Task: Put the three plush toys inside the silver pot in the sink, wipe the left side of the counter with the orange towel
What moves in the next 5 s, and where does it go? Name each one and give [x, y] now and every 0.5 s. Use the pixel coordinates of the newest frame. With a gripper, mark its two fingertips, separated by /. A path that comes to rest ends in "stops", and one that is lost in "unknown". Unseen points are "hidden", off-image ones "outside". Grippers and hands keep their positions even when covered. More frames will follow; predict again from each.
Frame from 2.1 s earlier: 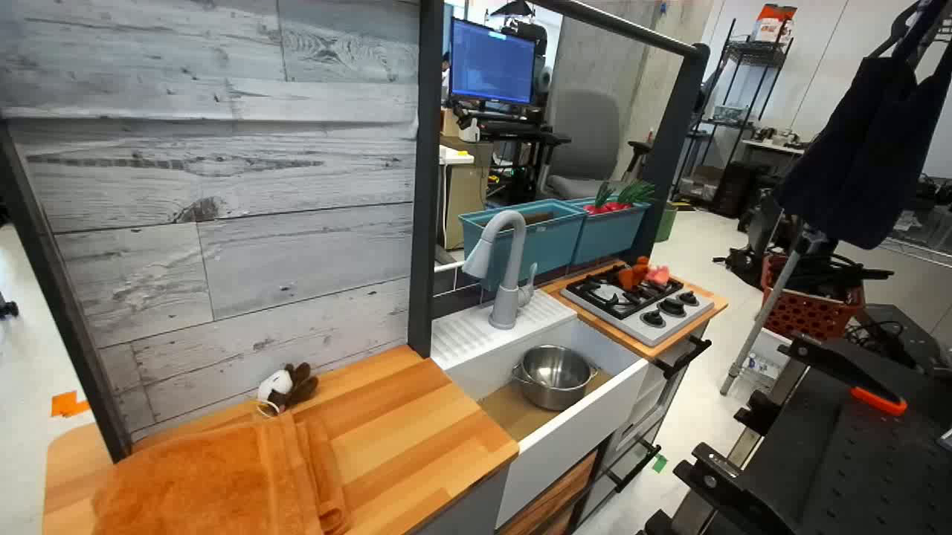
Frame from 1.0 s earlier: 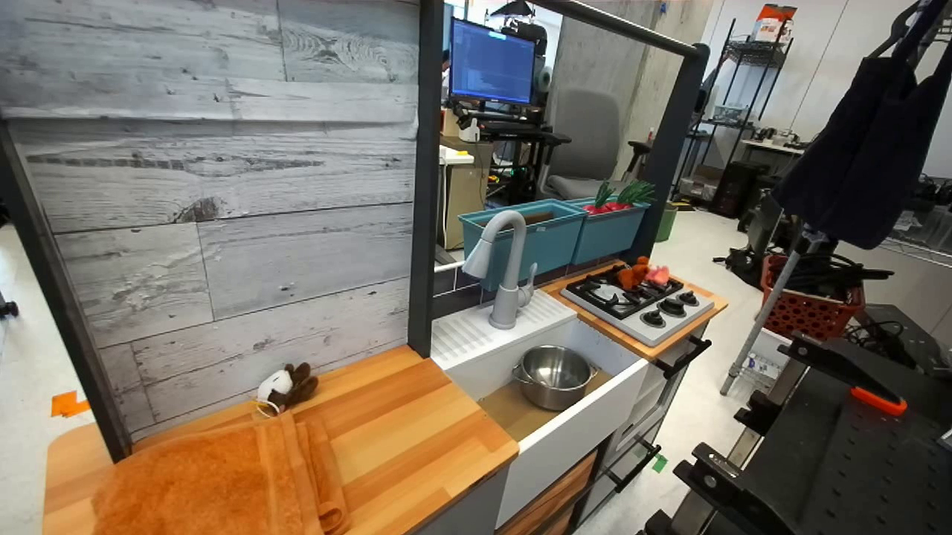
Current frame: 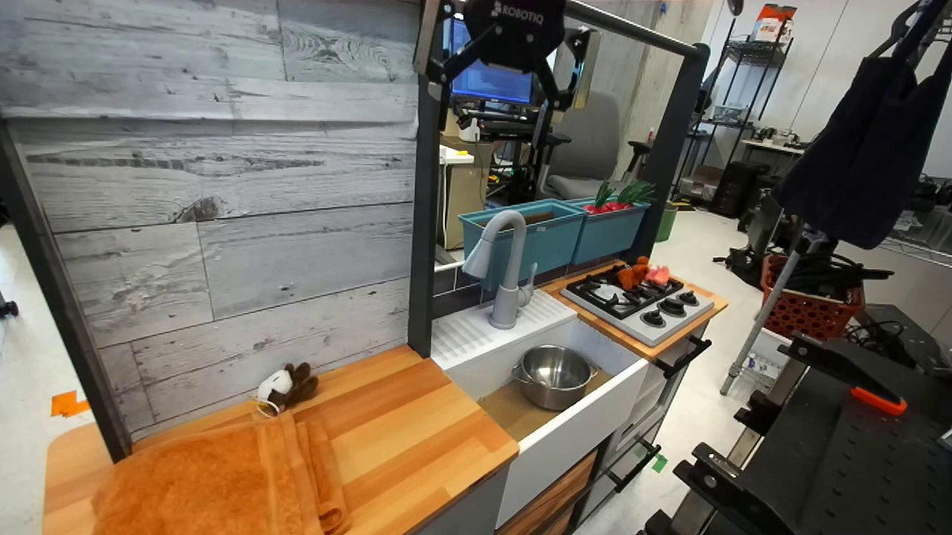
white and brown plush toy: [287, 388] [287, 388] [287, 388] [287, 388] [287, 388] [287, 388] [287, 388] [287, 388] [301, 381] [337, 363] [373, 345]
gripper: [533, 145]/[446, 129] [532, 149]/[457, 136] [521, 173]/[453, 158] [476, 242]/[403, 243] [389, 321]/[316, 335] [386, 325]/[315, 338] [365, 372]/[296, 392] [331, 385]/[260, 409] [313, 381]/[257, 398] [301, 388]/[281, 395] [370, 356]/[356, 361]

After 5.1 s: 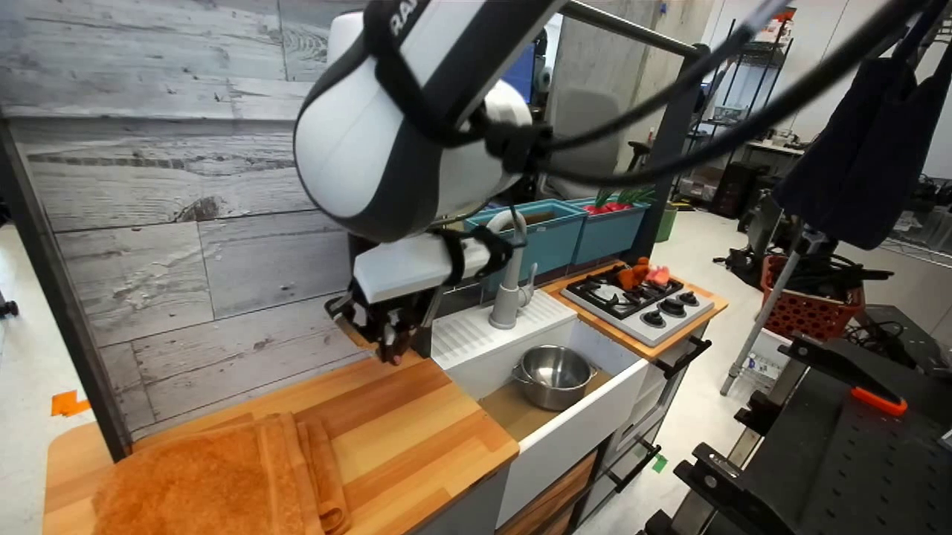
white and brown plush toy: [382, 340] [480, 328] [579, 317] [556, 331] [547, 354] [546, 373] stops
gripper: [397, 351]/[383, 356] [527, 312]/[514, 315] [586, 330]/[574, 330] [562, 341]/[546, 340] [573, 325]/[526, 324] [622, 260]/[567, 262] [661, 249]/[602, 256] [638, 244]/[589, 257] [622, 229]/[587, 242] [630, 229]/[593, 244] [665, 265]/[624, 277]

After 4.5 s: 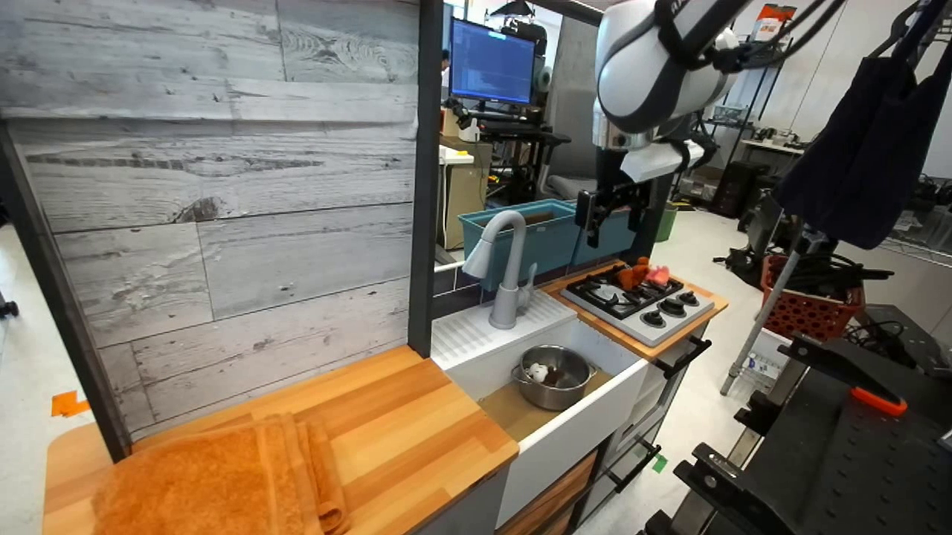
orange-brown plush toy: [634, 273] [634, 273] [633, 273] [629, 273] [625, 272] [610, 262] [587, 253] [581, 311] [571, 349] [561, 348] [561, 353]
gripper: [633, 231]/[596, 246] [665, 267]/[624, 279] [657, 270]/[615, 275] [662, 274]/[622, 276] [646, 280]/[628, 280] [604, 261]/[596, 262] [590, 247]/[584, 248] [582, 304]/[577, 306] [574, 354]/[569, 357] [561, 343]/[556, 347] [566, 338]/[551, 347]

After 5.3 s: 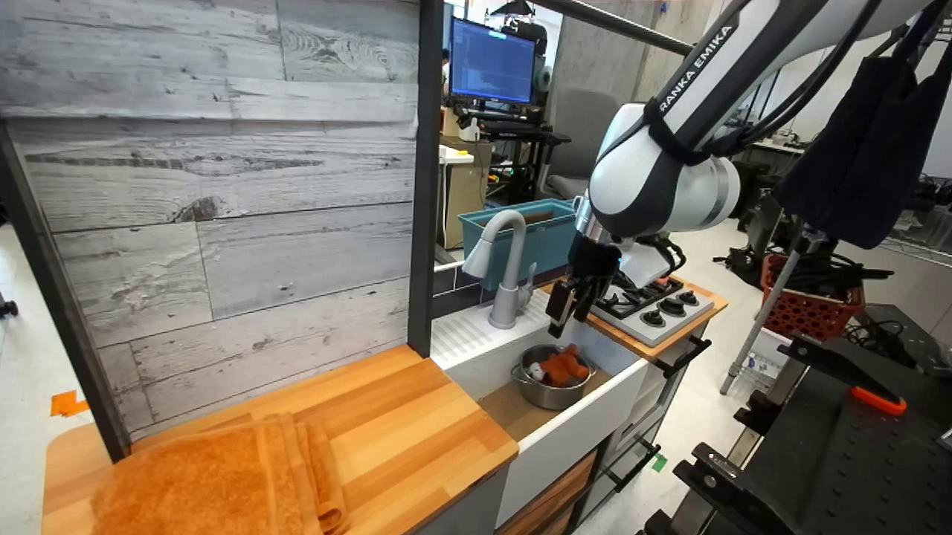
pink plush toy: [653, 275] [653, 275] [653, 275] [653, 275] [653, 275] [653, 275] [653, 275] [653, 275] [653, 275] [652, 275] [620, 249]
gripper: [577, 323]/[555, 337] [616, 269]/[584, 282] [663, 231]/[625, 236] [677, 227]/[637, 231] [689, 248]/[648, 249] [691, 266]/[650, 265] [697, 268]/[657, 266] [683, 264]/[644, 259] [670, 270]/[651, 267] [659, 269]/[657, 268] [623, 238]/[622, 237]

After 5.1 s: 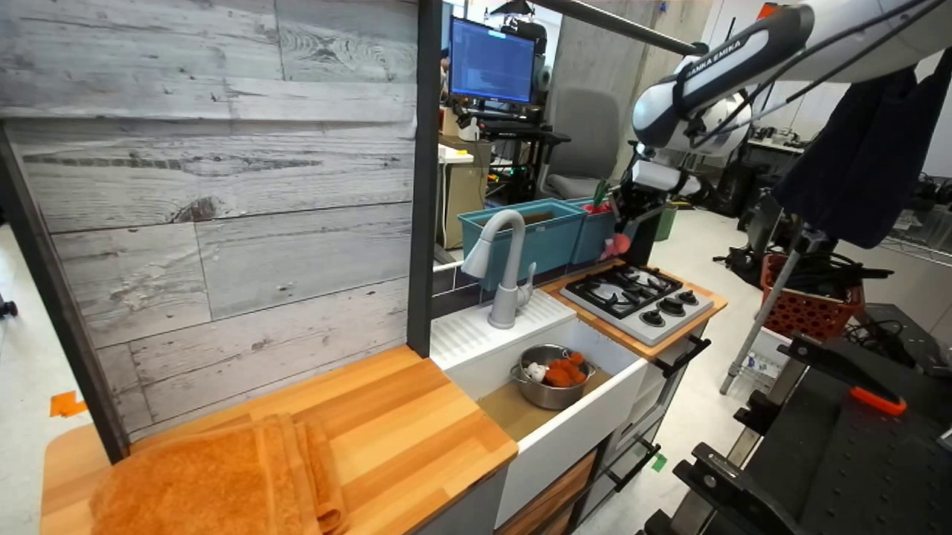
pink plush toy: [616, 245] [612, 265] [609, 284] [579, 345] [571, 374] stops
gripper: [620, 232]/[619, 231] [625, 210]/[624, 210] [618, 259]/[617, 259] [583, 324]/[581, 325] [588, 328]/[579, 332] [573, 302]/[552, 312] [511, 253]/[483, 269] [448, 306]/[412, 339] [466, 313]/[430, 344] [414, 343]/[364, 392] [309, 408]/[230, 484]

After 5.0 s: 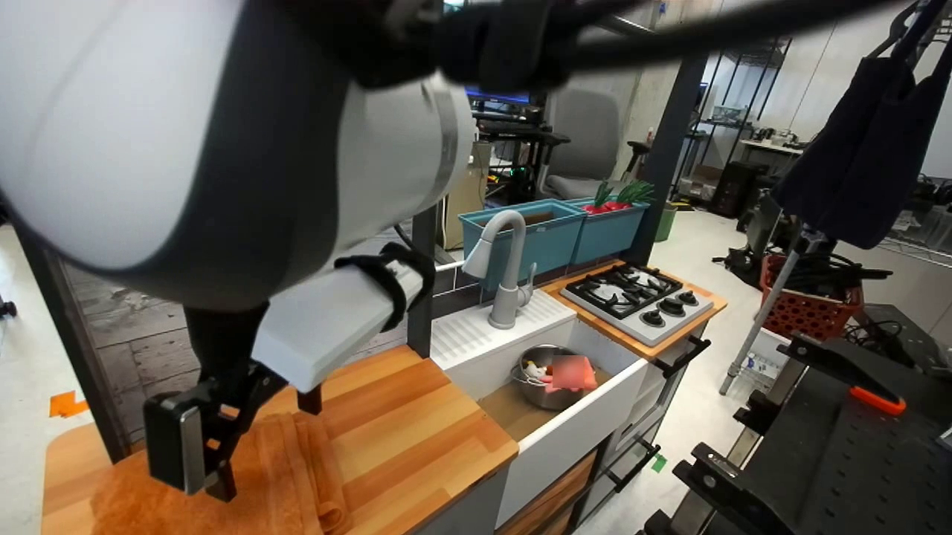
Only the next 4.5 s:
orange towel: [222, 489] [222, 489] [222, 489] [222, 489] [320, 467] [365, 465] [331, 480] [276, 499] [222, 517] [222, 517]
gripper: [309, 408]/[230, 484] [315, 423]/[240, 497] [298, 447]/[219, 525] [269, 476]/outside [359, 446]/[295, 510] [425, 422]/[373, 471] [309, 505]/outside [270, 461]/outside [372, 385]/[311, 424] [284, 434]/[185, 505]

